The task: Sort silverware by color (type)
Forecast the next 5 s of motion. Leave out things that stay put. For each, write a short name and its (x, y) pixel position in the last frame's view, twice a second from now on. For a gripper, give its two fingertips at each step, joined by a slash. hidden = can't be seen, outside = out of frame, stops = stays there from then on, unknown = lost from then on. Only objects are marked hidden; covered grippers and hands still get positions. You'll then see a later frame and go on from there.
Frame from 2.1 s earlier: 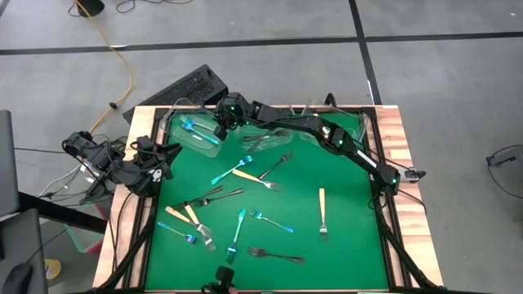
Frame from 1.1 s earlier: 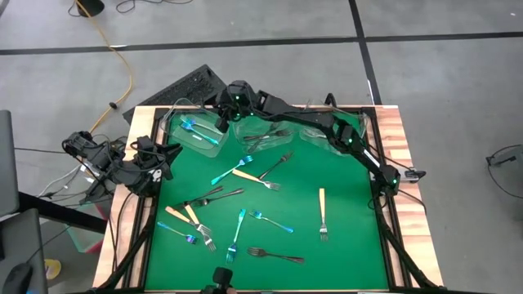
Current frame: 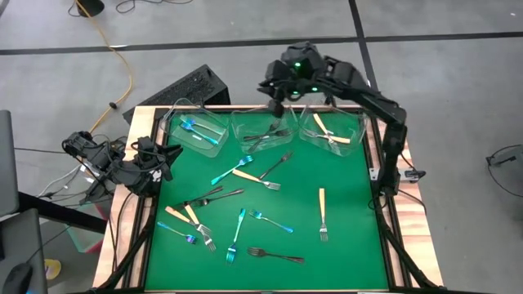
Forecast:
fork with wooden handle: (188, 220) (188, 220) (188, 220) (188, 220) (188, 220) (188, 220) (188, 220) (188, 220) (190, 217) (197, 210) (210, 198)
robot's left gripper: (181, 146)/(183, 149) (181, 146)/(183, 149) (181, 146)/(183, 149) (183, 150)/(184, 152) (189, 174)/(189, 176) (194, 209)/(194, 212) (189, 216)/(186, 227) (187, 213)/(184, 224) (185, 216)/(185, 218) (192, 219)/(192, 220) (214, 188)/(214, 190)
robot's right gripper: (259, 90)/(260, 86) (292, 120)/(293, 116) (303, 153)/(305, 150) (338, 186)/(341, 183) (289, 187)/(291, 184) (286, 194)/(288, 191) (286, 194)/(287, 191) (286, 194)/(287, 191) (286, 194)/(287, 191) (281, 194)/(282, 190) (253, 183)/(253, 178)

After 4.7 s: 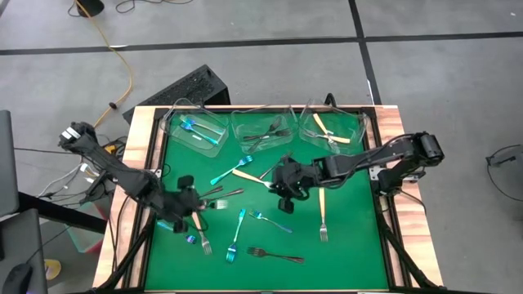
fork with wooden handle: (203, 204) (215, 193) (226, 181) (238, 170) (241, 169) (245, 167) (267, 148) (304, 123) (323, 122) (326, 126) (329, 129)
robot's left gripper: (204, 206)/(203, 208) (219, 182)/(219, 184) (235, 171)/(235, 173) (247, 169)/(247, 171) (249, 170)/(249, 172) (249, 161)/(249, 168) (247, 161)/(248, 170) stops
robot's right gripper: (268, 191)/(268, 187) (245, 173)/(245, 165) (242, 180)/(241, 163) (242, 176)/(241, 159) (242, 171)/(242, 163) (243, 166)/(243, 164) (263, 135)/(263, 133) (296, 105)/(297, 104) (314, 110)/(315, 109) (320, 124)/(321, 122) (326, 127)/(327, 126)

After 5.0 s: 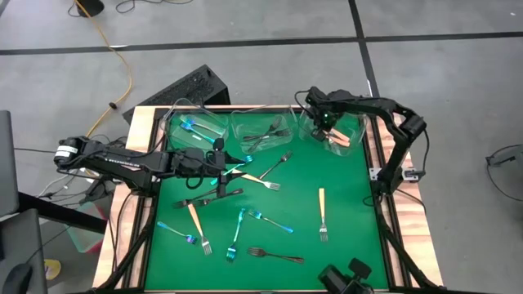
robot's left gripper: (245, 163)/(246, 172) (245, 163)/(246, 172) (244, 164)/(245, 173) (244, 164)/(245, 174) (244, 166)/(244, 175) (235, 179)/(235, 188) (214, 184)/(216, 192) (206, 186)/(207, 194) (203, 187)/(204, 194) (197, 190)/(199, 197) (197, 193)/(197, 195)
robot's right gripper: (326, 127)/(327, 126) (327, 127)/(328, 125) (325, 129)/(328, 124) (323, 127)/(326, 122) (318, 115)/(321, 110) (308, 135)/(311, 129) (302, 147)/(303, 141) stops

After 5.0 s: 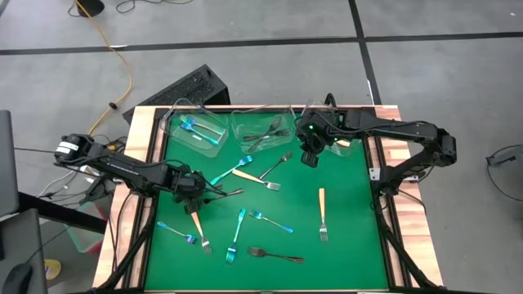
dark metal fork: (199, 195) (209, 185) (219, 171) (223, 159) (219, 156) (216, 158) stops
robot's left gripper: (197, 193)/(197, 195) (207, 192)/(207, 192) (221, 170)/(221, 170) (224, 157)/(224, 157) (221, 155)/(221, 155) (218, 159)/(218, 159) stops
robot's right gripper: (299, 148)/(301, 143) (297, 147)/(299, 141) (278, 144)/(279, 139) (247, 152)/(247, 145) (236, 159)/(236, 152) (240, 152)/(240, 144) (242, 150)/(241, 143) (243, 131)/(243, 124) stops

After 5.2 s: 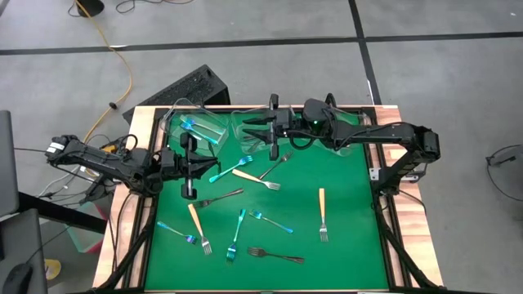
dark metal fork: (215, 158) (216, 157) (220, 151) (219, 150) (219, 150) (221, 150) (230, 149) (233, 149) (237, 149) stops
robot's left gripper: (217, 160)/(217, 160) (217, 159)/(217, 159) (221, 152)/(221, 152) (221, 150)/(221, 150) (221, 152)/(221, 152) (221, 151)/(221, 151) (230, 150)/(230, 150) (233, 149)/(233, 149) (239, 152)/(239, 152) stops
robot's right gripper: (243, 130)/(243, 122) (243, 128)/(244, 121) (242, 145)/(241, 131) (242, 143)/(241, 128) (242, 143)/(241, 128) (242, 145)/(241, 130) (239, 147)/(238, 133) (236, 152)/(234, 138) (236, 153)/(234, 139) (235, 150)/(235, 147) (235, 150)/(235, 148)

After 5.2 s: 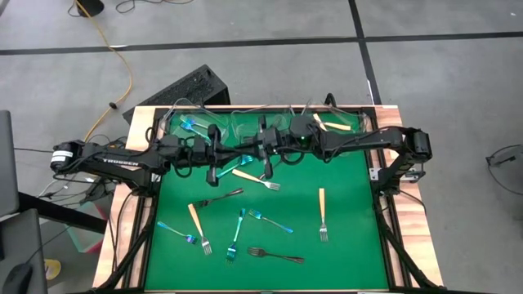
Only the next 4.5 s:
dark metal fork: (239, 149) (239, 148) (253, 139) (266, 131) stops
robot's left gripper: (241, 151)/(241, 151) (242, 147)/(243, 153) (238, 146)/(239, 153) (229, 143)/(232, 149) (228, 143)/(230, 149) (226, 144)/(229, 150) (225, 146)/(228, 152) stops
robot's right gripper: (235, 149)/(235, 148) (235, 146)/(235, 145) (240, 143)/(240, 142) (271, 123)/(271, 122) (261, 118)/(262, 117) (259, 122)/(259, 121) (259, 130)/(259, 129) (260, 136)/(260, 134) (258, 134)/(258, 131) (258, 120)/(257, 117)

